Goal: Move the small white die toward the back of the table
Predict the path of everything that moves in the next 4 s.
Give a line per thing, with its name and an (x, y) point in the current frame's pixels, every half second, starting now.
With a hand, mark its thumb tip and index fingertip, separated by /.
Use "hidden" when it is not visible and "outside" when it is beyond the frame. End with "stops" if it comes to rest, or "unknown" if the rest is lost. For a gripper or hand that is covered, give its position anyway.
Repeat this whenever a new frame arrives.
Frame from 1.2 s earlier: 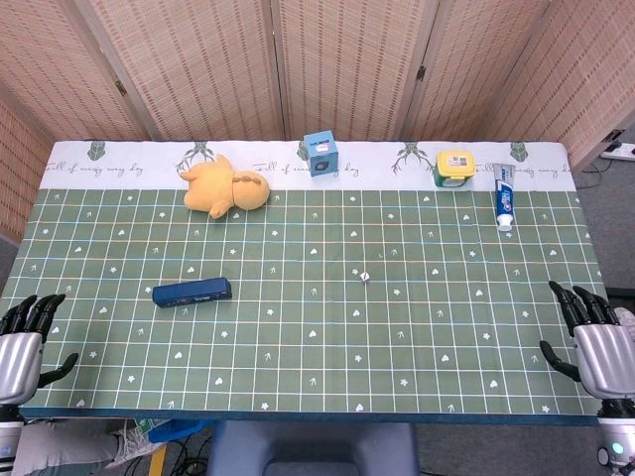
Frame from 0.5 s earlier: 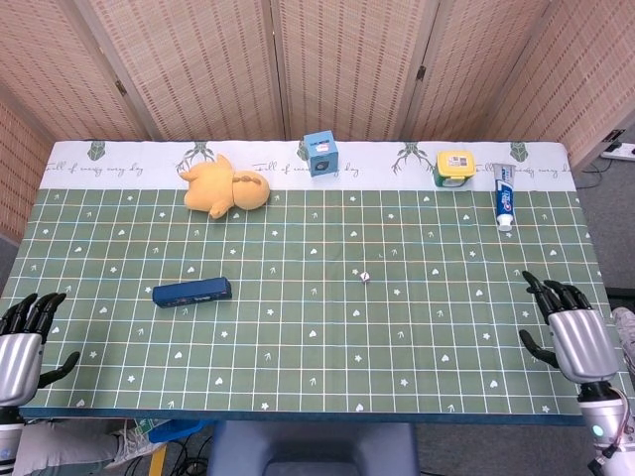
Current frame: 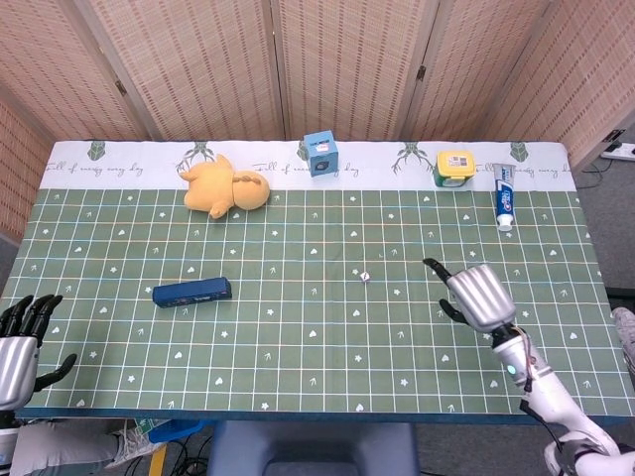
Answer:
small white die: (365, 277) (365, 277) (365, 277) (365, 277) hidden hidden (339, 237) (318, 218) (307, 218)
left robot hand: (74, 356)/(62, 297) (67, 359)/(52, 300) (61, 362)/(45, 303) (58, 362)/(41, 303) (56, 362)/(39, 304) (54, 364)/(35, 305) (55, 363)/(36, 304) (59, 359)/(41, 301) (62, 355)/(44, 297)
right robot hand: (442, 300)/(425, 261) (395, 291)/(380, 264) (369, 284)/(357, 264) (368, 283)/(358, 266) (365, 282)/(356, 268) (362, 269)/(351, 247) (377, 243)/(366, 201) (444, 251)/(438, 195) (501, 277)/(495, 220)

